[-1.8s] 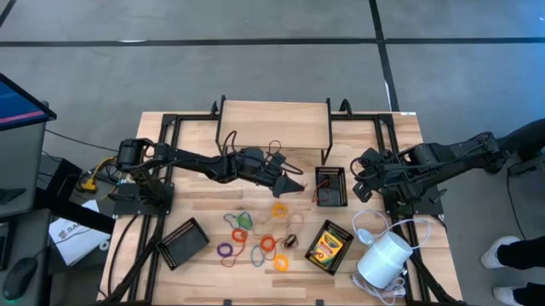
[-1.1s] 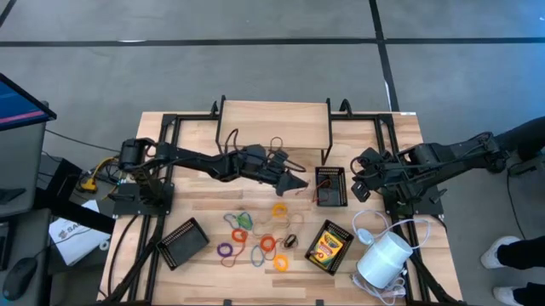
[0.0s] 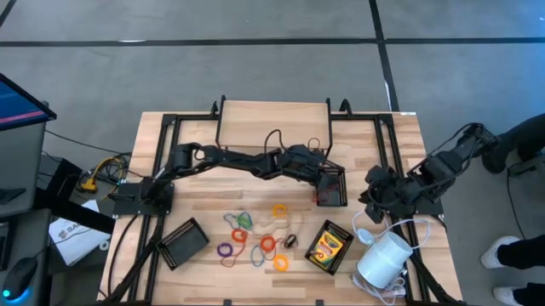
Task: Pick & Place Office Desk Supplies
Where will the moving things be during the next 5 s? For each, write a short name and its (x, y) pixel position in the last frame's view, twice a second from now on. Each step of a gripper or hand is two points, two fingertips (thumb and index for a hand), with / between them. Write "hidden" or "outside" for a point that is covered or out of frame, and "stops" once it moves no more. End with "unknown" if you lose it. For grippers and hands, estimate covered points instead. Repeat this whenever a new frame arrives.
robot's left gripper: (340, 181)/(340, 181) (341, 174)/(341, 174) (346, 170)/(346, 170) (345, 173)/(345, 173) (343, 175)/(343, 175) (343, 176)/(343, 176) (343, 176)/(343, 176) (339, 180)/(340, 180) (337, 180)/(340, 184) (334, 187)/(339, 193) (331, 193)/(334, 200)

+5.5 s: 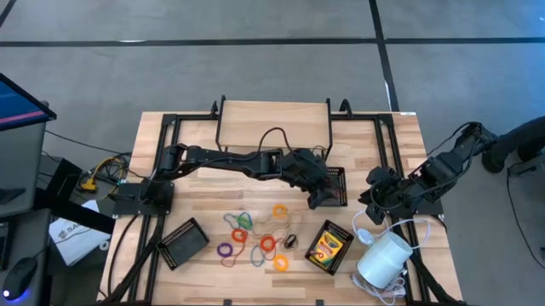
hand on the left: outside outside outside outside outside outside outside outside outside (503, 100)/(506, 105) (363, 71)/(365, 76)
hand on the right: outside outside outside outside outside outside outside outside outside (504, 21)/(499, 18) (388, 18)/(382, 17)
robot's left gripper: (331, 188)/(334, 197) (330, 197)/(333, 206) (276, 205)/(279, 213) (272, 205)/(275, 211) (277, 207)/(279, 213) (277, 207)/(280, 213) (274, 212)/(276, 218) (259, 219)/(261, 225) (280, 220)/(283, 226) (273, 219)/(277, 229) (266, 222)/(270, 233)
robot's right gripper: (359, 200)/(361, 196) (359, 200)/(361, 197) (371, 230)/(370, 226) (370, 205)/(371, 201) (365, 204)/(366, 200) (332, 183)/(332, 179) (360, 176)/(361, 173) (379, 203)/(380, 199) (364, 207)/(365, 203) (359, 210)/(361, 206) (355, 215)/(357, 212)

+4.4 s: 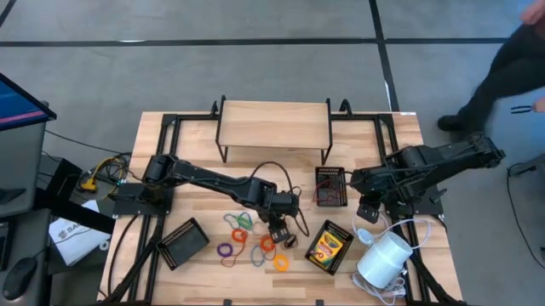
hand on the left: (531, 106)/(534, 110) (391, 76)/(393, 82) (290, 67)/(292, 72) (164, 39)/(167, 43) outside outside outside outside outside outside outside
hand on the right: (527, 22)/(522, 19) (411, 19)/(405, 17) outside outside outside outside outside outside outside outside outside
robot's left gripper: (277, 218)/(281, 227) (267, 221)/(271, 232) (268, 219)/(274, 228) (270, 222)/(277, 226) (278, 220)/(284, 223) (280, 215)/(286, 218) (276, 218)/(282, 222) (272, 216)/(278, 221) (271, 217)/(277, 221) (270, 220)/(276, 225) (270, 223)/(275, 227)
robot's right gripper: (360, 209)/(361, 206) (356, 214)/(357, 211) (355, 213)/(356, 210) (354, 215)/(354, 211) (349, 212)/(349, 208) (345, 202)/(345, 199) (337, 191)/(337, 187) (336, 186)/(337, 183) (337, 190)/(337, 187) stops

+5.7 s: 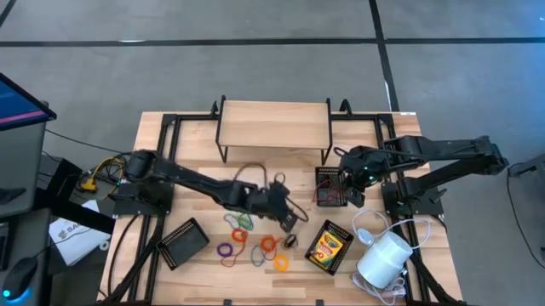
wide tan rubber band: (272, 221) hidden hidden (320, 183) (332, 175) (335, 178) (336, 183) (337, 189) (335, 190) stops
robot's left gripper: (292, 211)/(292, 212) (299, 185)/(300, 185) (311, 168)/(311, 168) (327, 172)/(327, 172) (337, 175)/(337, 176) (339, 174)/(339, 174) (338, 174)/(339, 175) (336, 175)/(340, 177) (334, 180)/(340, 183) (334, 184)/(342, 189) (337, 185)/(345, 190)
robot's right gripper: (340, 189)/(341, 185) (351, 178)/(352, 175) (361, 174)/(363, 171) (368, 172)/(369, 170) stops

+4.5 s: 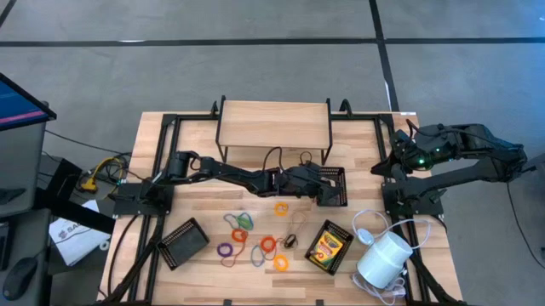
robot's left gripper: (334, 184)/(342, 189) (337, 185)/(345, 190) (341, 186)/(348, 189) (332, 182)/(342, 185) (328, 183)/(338, 188) (328, 188)/(338, 193) (326, 191)/(336, 194) (323, 190)/(334, 195) (314, 208)/(322, 216) (290, 224)/(299, 230) (288, 226)/(297, 230)
robot's right gripper: (370, 172)/(371, 169) (367, 173)/(368, 170) (366, 172)/(367, 170) (372, 173)/(373, 170) (375, 171)/(376, 168) (359, 155)/(359, 151) (363, 166)/(363, 162) (370, 159)/(370, 155) stops

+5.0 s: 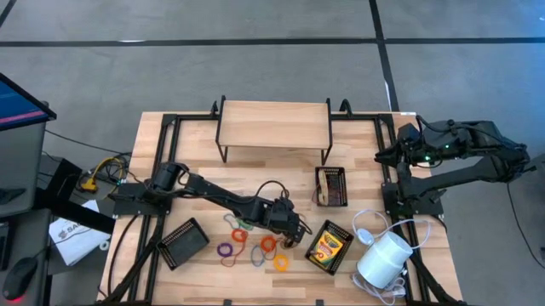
black hair tie: (290, 241) (290, 241) hidden hidden hidden (282, 180) stops
robot's left gripper: (288, 226)/(297, 230) (286, 232)/(292, 235) (294, 222)/(294, 222) (315, 181)/(315, 181) (332, 157)/(332, 157) (337, 152)/(337, 152) (338, 156)/(338, 156) (338, 158)/(338, 158) stops
robot's right gripper: (373, 159)/(374, 156) (374, 161)/(375, 158) (374, 161)/(375, 158) (373, 159)/(374, 156) (365, 162)/(366, 159) (337, 171)/(337, 167) (314, 185)/(314, 181) (317, 181)/(317, 181) (319, 181)/(319, 181) (336, 170)/(336, 170) (340, 170)/(340, 167)

